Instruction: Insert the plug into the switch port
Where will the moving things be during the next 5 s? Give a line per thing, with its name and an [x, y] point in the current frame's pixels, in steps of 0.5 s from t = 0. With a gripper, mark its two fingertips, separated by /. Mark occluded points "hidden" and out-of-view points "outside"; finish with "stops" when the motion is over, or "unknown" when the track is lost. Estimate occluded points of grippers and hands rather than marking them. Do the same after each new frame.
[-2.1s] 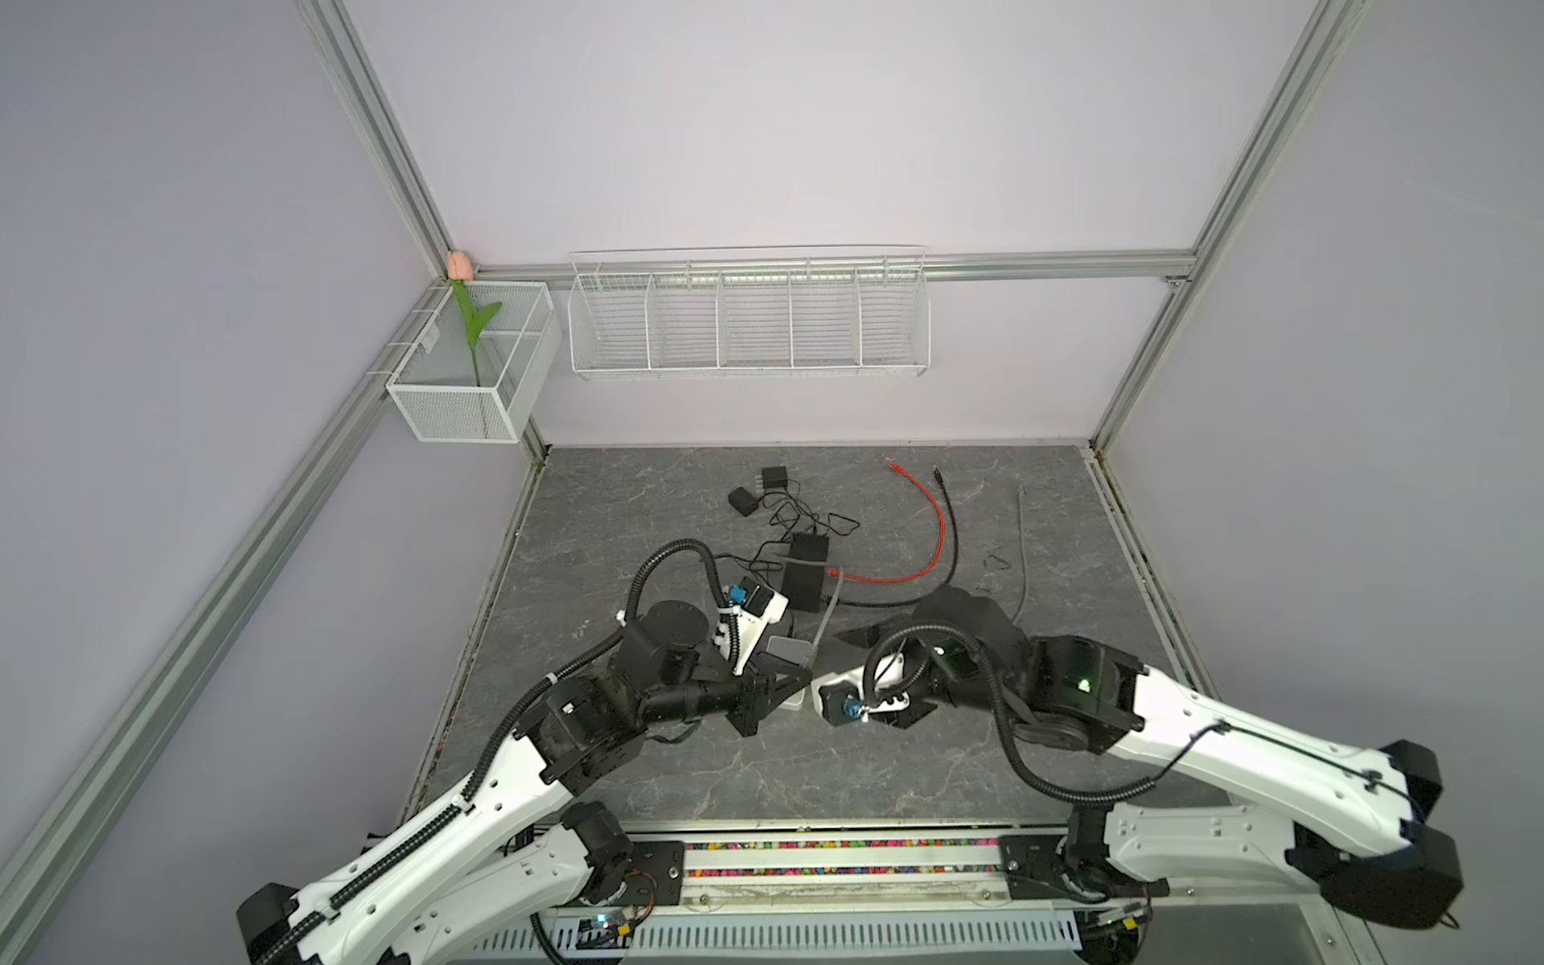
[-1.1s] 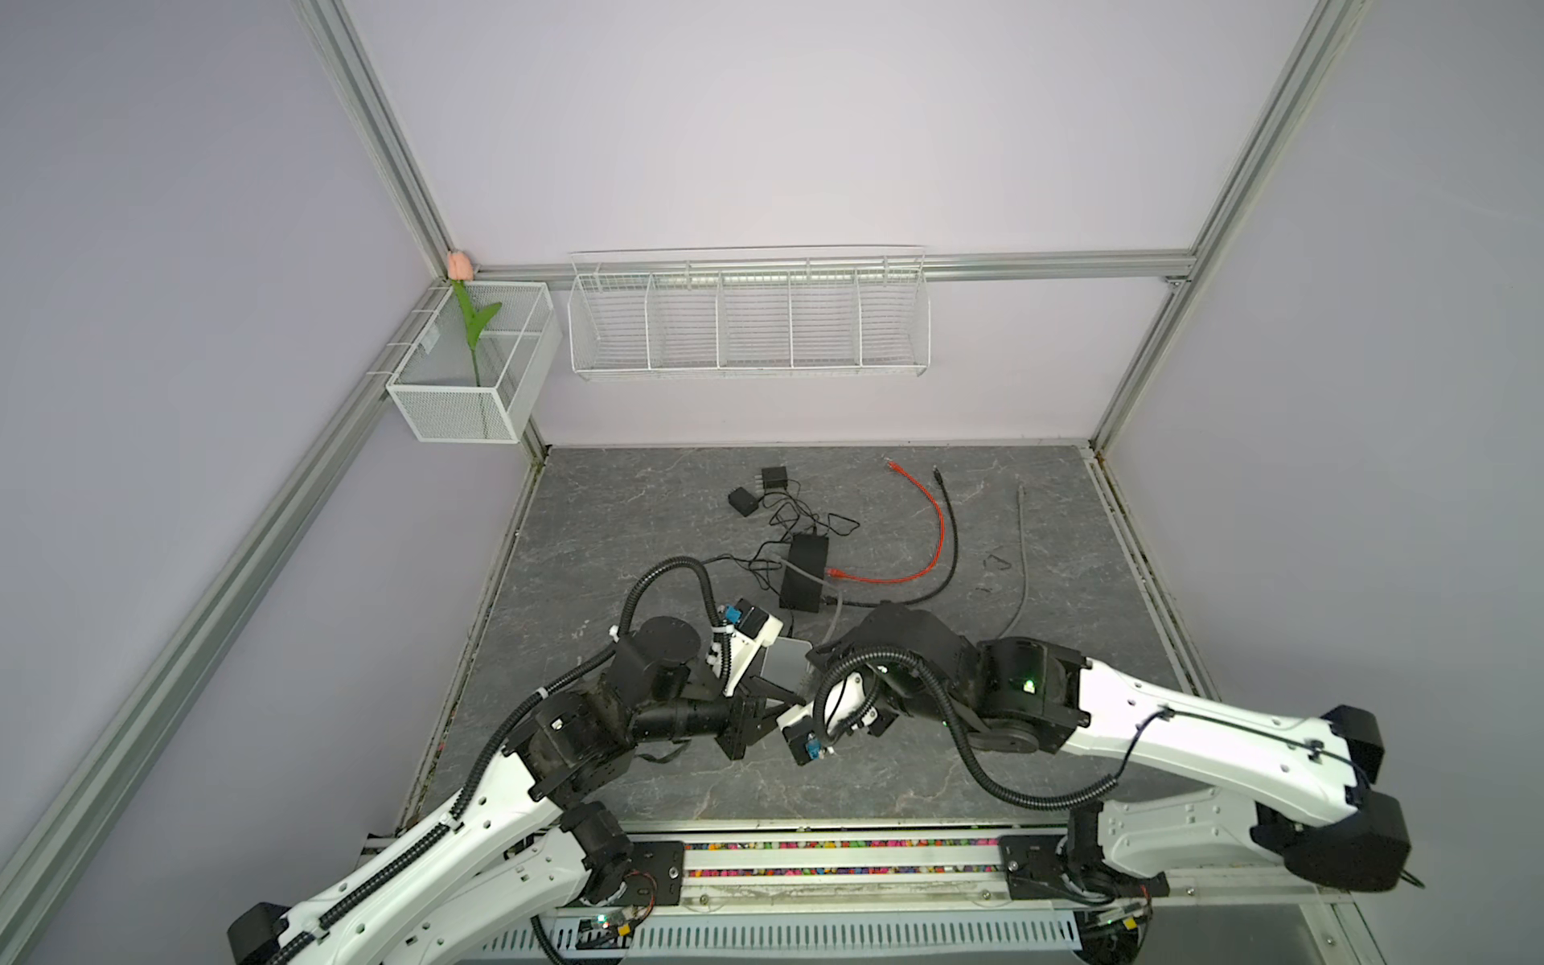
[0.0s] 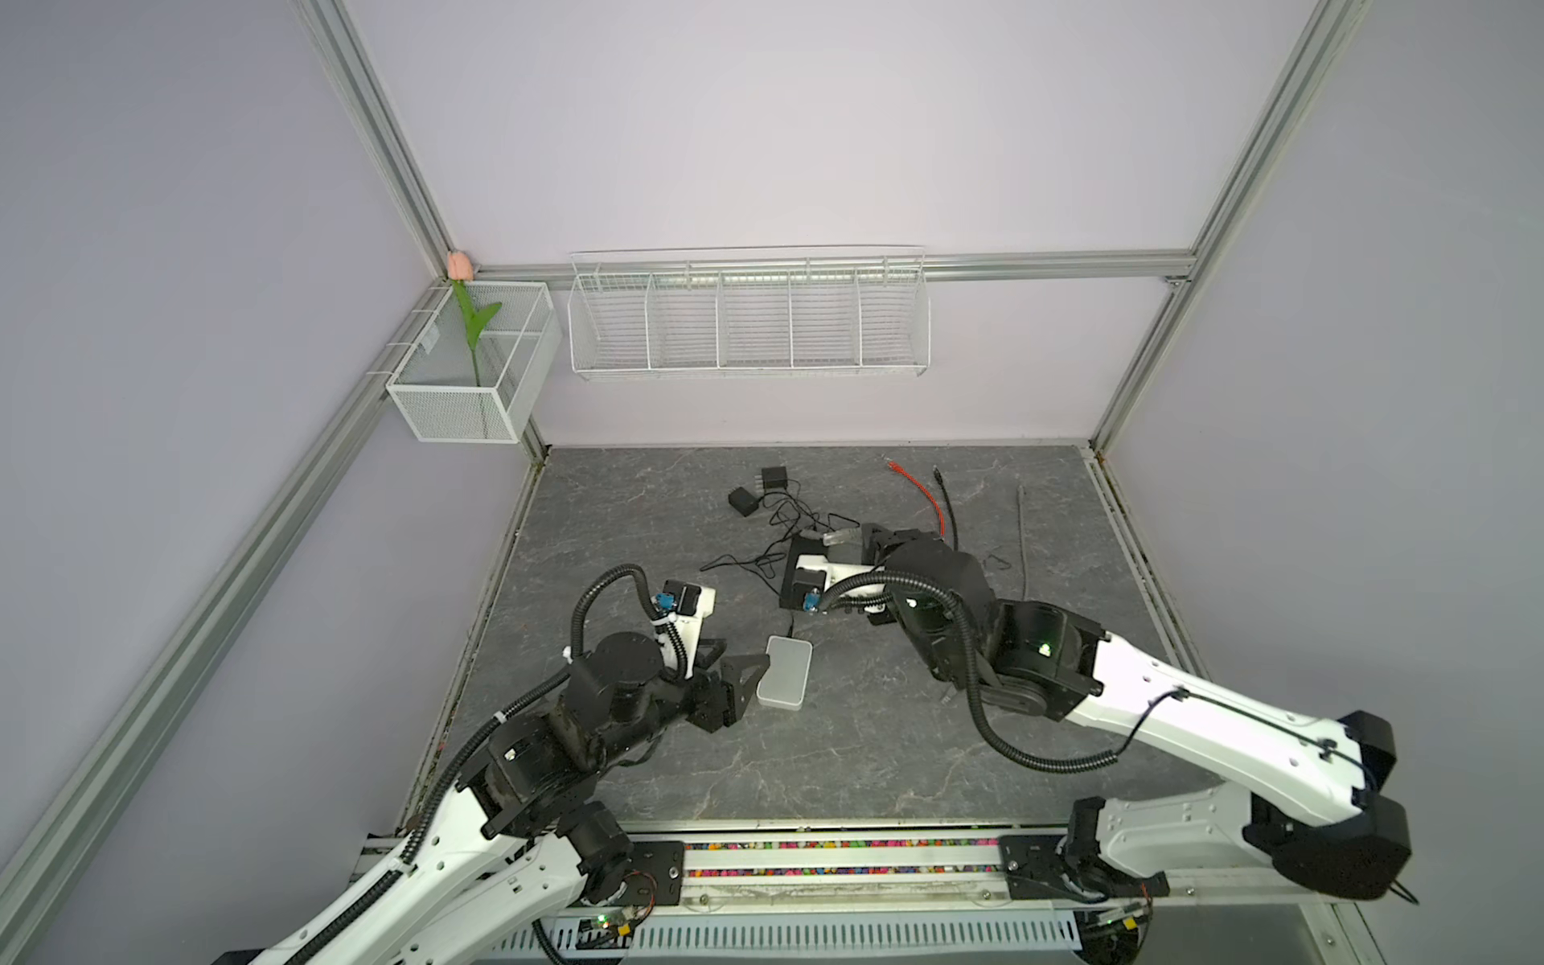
grey ethernet cable: [864, 536] [989, 569] [973, 612] [957, 654] [950, 673] stops
robot's left gripper: [726, 644]/[766, 659] [722, 647]/[763, 658] [730, 663]/[767, 666] [738, 655]/[771, 654] [747, 664]/[774, 661] [753, 678]/[775, 675] [753, 681]/[774, 679] stops
robot's right gripper: [868, 530]/[868, 529] [900, 565]/[900, 563] [871, 656]/[871, 655] [860, 692]/[860, 691] [846, 702]/[846, 701] [838, 707]/[838, 706] [831, 707]/[832, 706] stops

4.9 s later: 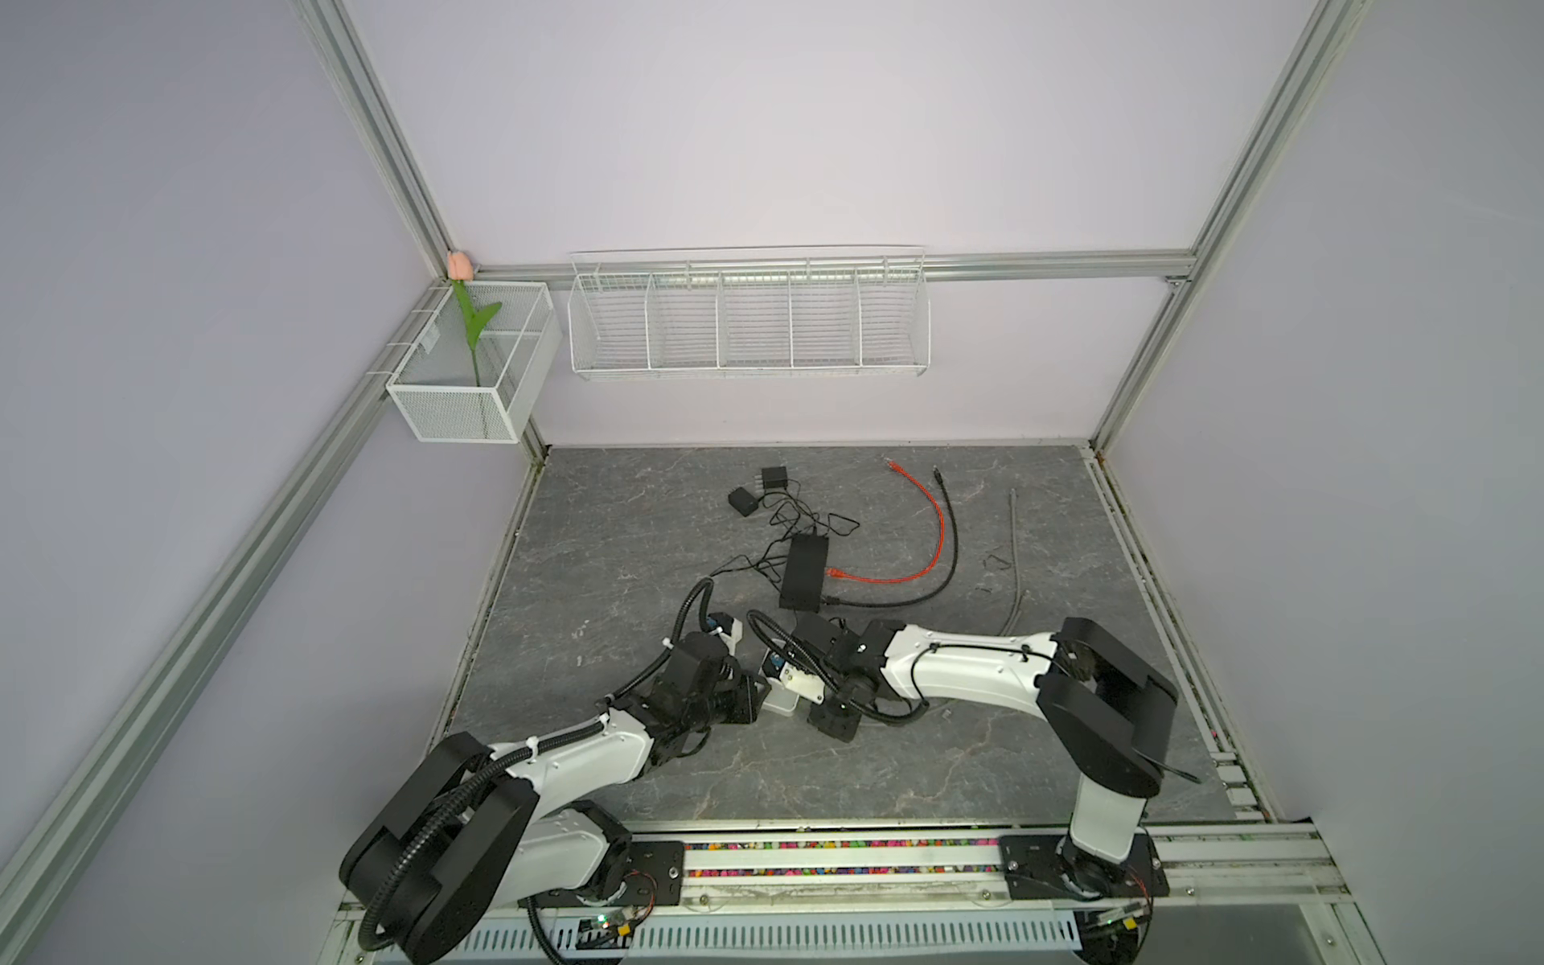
robot's right gripper: [824, 717]/[824, 716] [823, 717]/[824, 715] [823, 717]/[824, 715] [822, 716]/[823, 715] [822, 717]/[824, 713] [811, 724]/[819, 708] [823, 700]/[838, 680] [902, 656]/[935, 648] [979, 650]/[1009, 659] [972, 653]/[997, 662] [969, 656]/[992, 664]

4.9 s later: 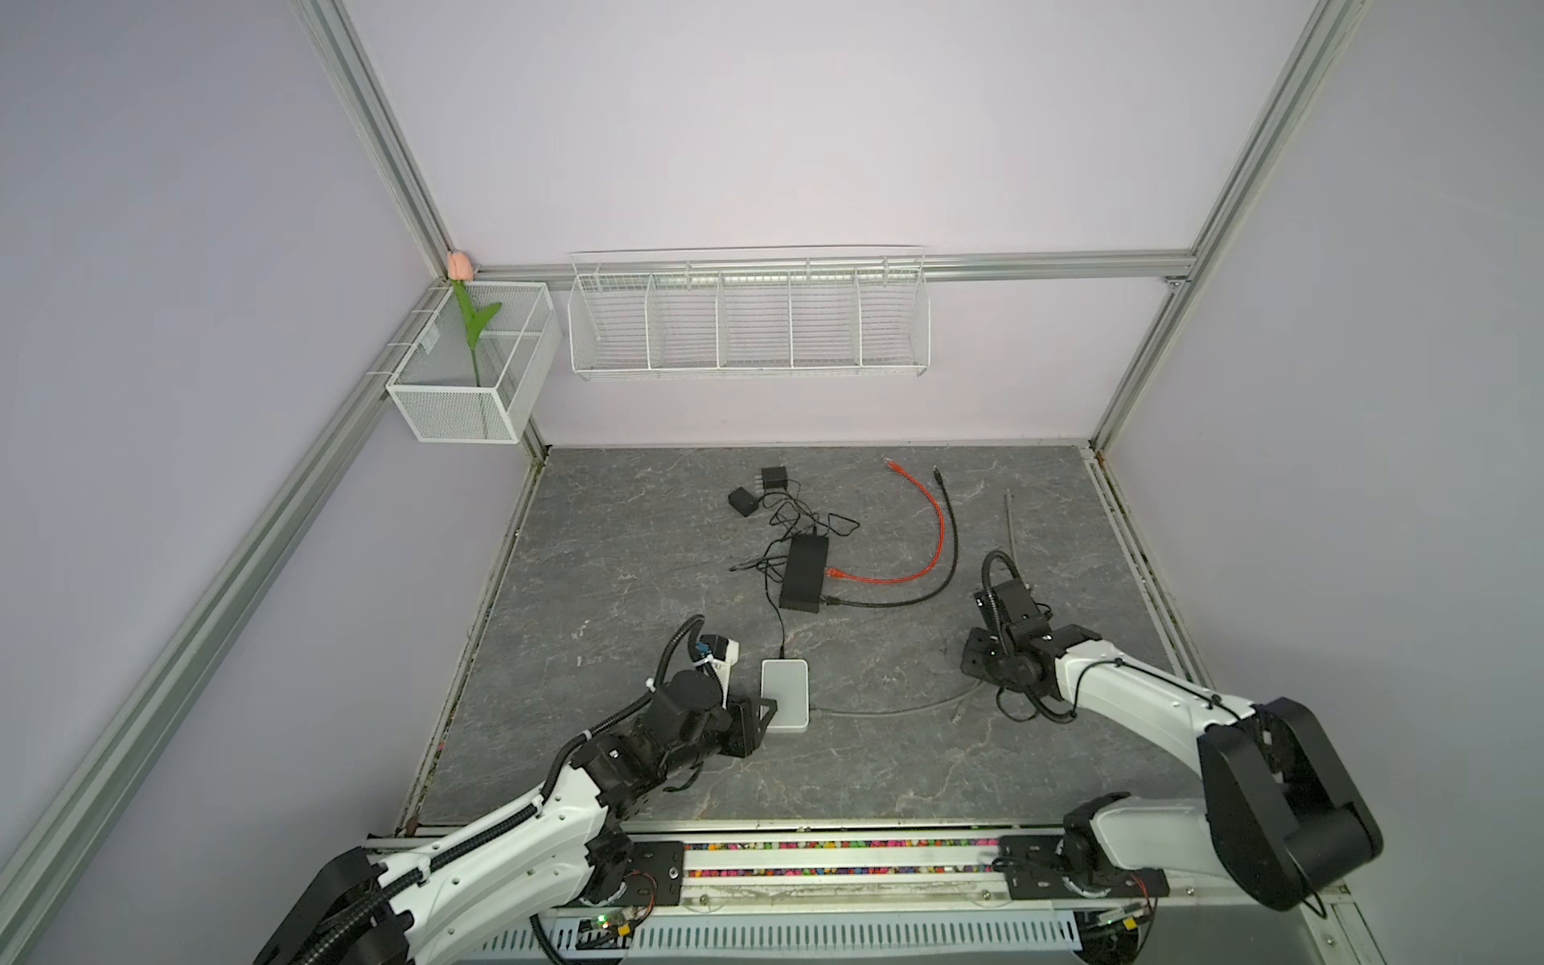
grey ethernet cable: [948, 692] [948, 692] [941, 685] [933, 677] [941, 698] [950, 722] stops
grey ethernet cable: [1016, 591] [1011, 589] [980, 577] [980, 585] [993, 596] [1001, 604] [980, 596] [973, 597] [966, 604] [959, 610] [952, 621]
robot's left gripper: [751, 703]/[774, 706] [750, 706]/[773, 709] [751, 706]/[773, 709] [757, 703]/[778, 707] [761, 700]/[783, 706] [796, 691]/[820, 703] [885, 687]/[909, 705] [918, 686]/[941, 705] [939, 693]/[951, 703] [934, 700]/[936, 702] [899, 725]/[901, 726]
robot's right gripper: [970, 657]/[993, 665] [964, 654]/[987, 663] [951, 645]/[952, 645] [957, 611]/[958, 611] [1011, 624]/[1011, 625] [985, 625]/[985, 626] [971, 615]/[972, 616] [966, 618]/[966, 619] [963, 619]/[964, 619] [961, 620]/[970, 626] [945, 626]/[974, 604]

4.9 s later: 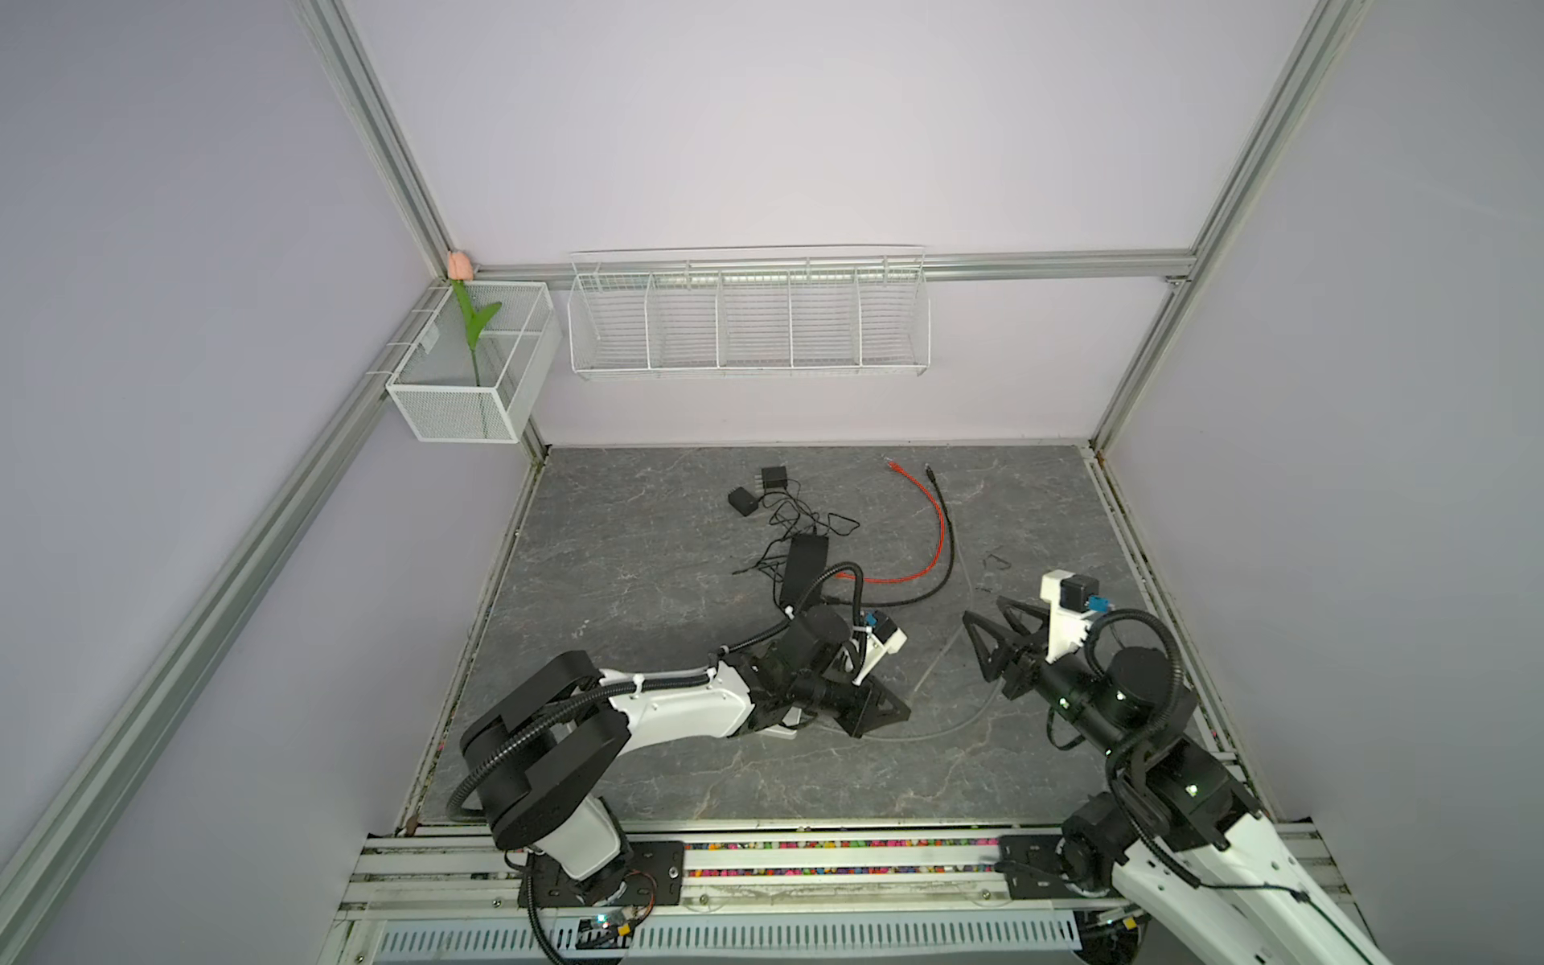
grey ethernet cable: [953, 615] [947, 644] [944, 661] [947, 662] [954, 669] [958, 675] [953, 680] [943, 678] [932, 670] stops
robot's left gripper: [904, 712]/[906, 713] [862, 750]/[864, 751] [855, 752]/[857, 753] [856, 753]/[857, 755] [857, 751]/[858, 753] [837, 727]/[856, 745] [739, 653]/[768, 658] [735, 675]/[763, 678] [745, 671]/[772, 673] [753, 674]/[779, 675] [755, 681]/[780, 683]
robot's right gripper: [965, 614]/[997, 603] [876, 690]/[883, 647] [889, 740]/[880, 706] [884, 734]/[877, 712] [877, 729]/[872, 715] [877, 727]/[877, 724] [862, 713]/[862, 711] [851, 715]/[851, 713] [845, 717]/[845, 715] stops

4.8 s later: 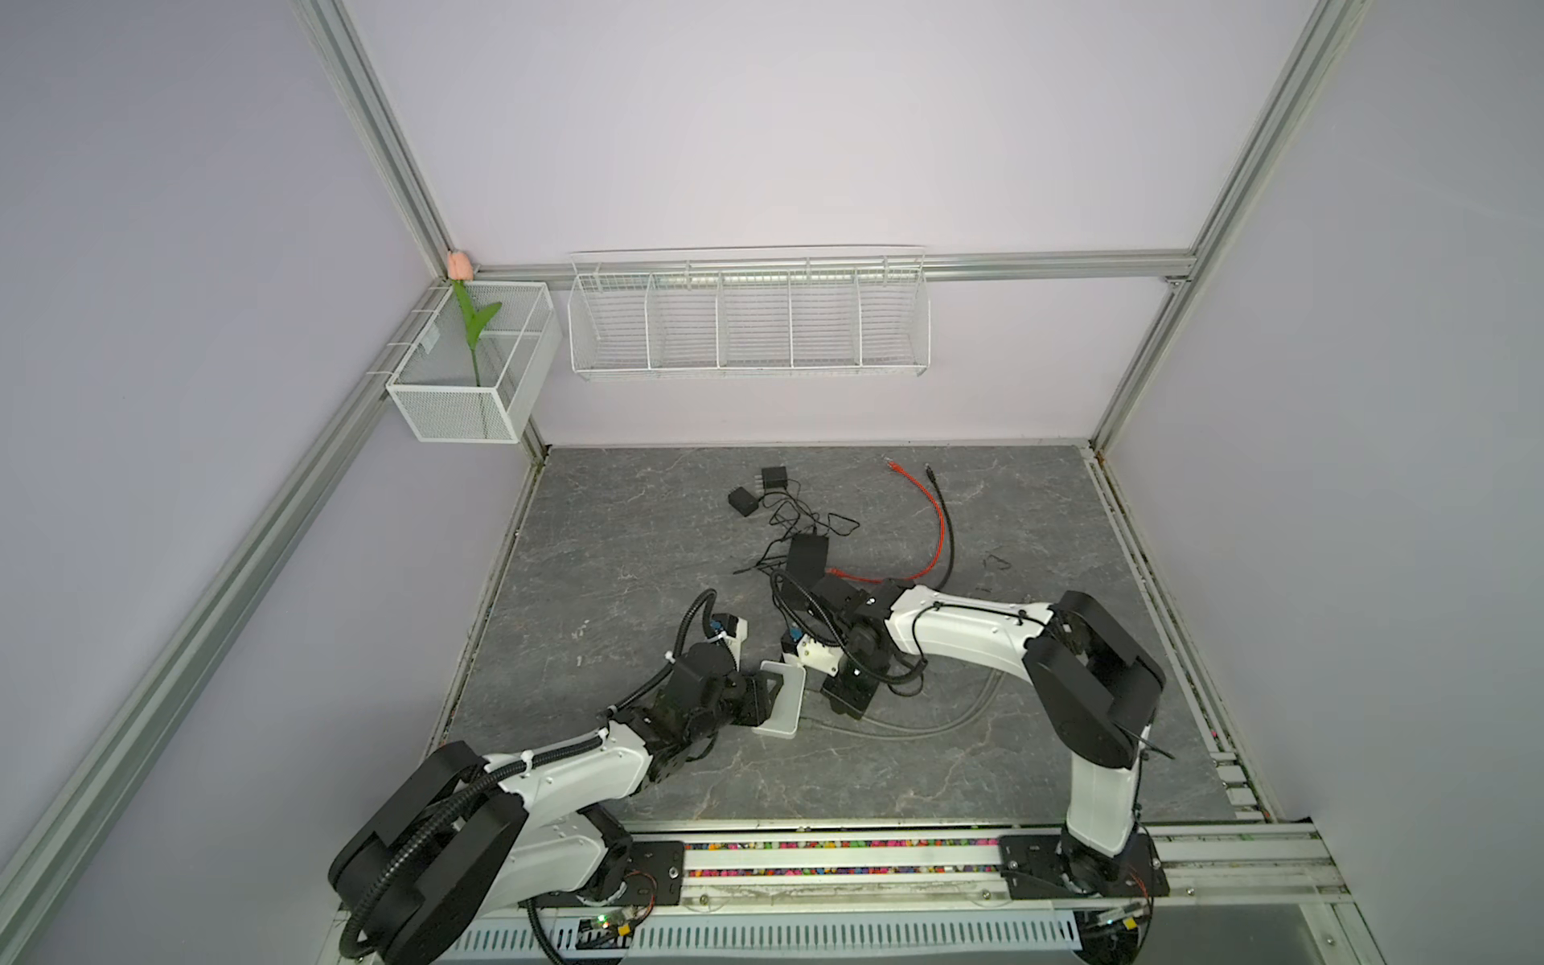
grey ethernet cable: [926, 673] [928, 681] [930, 689] [932, 697] [933, 709] stops

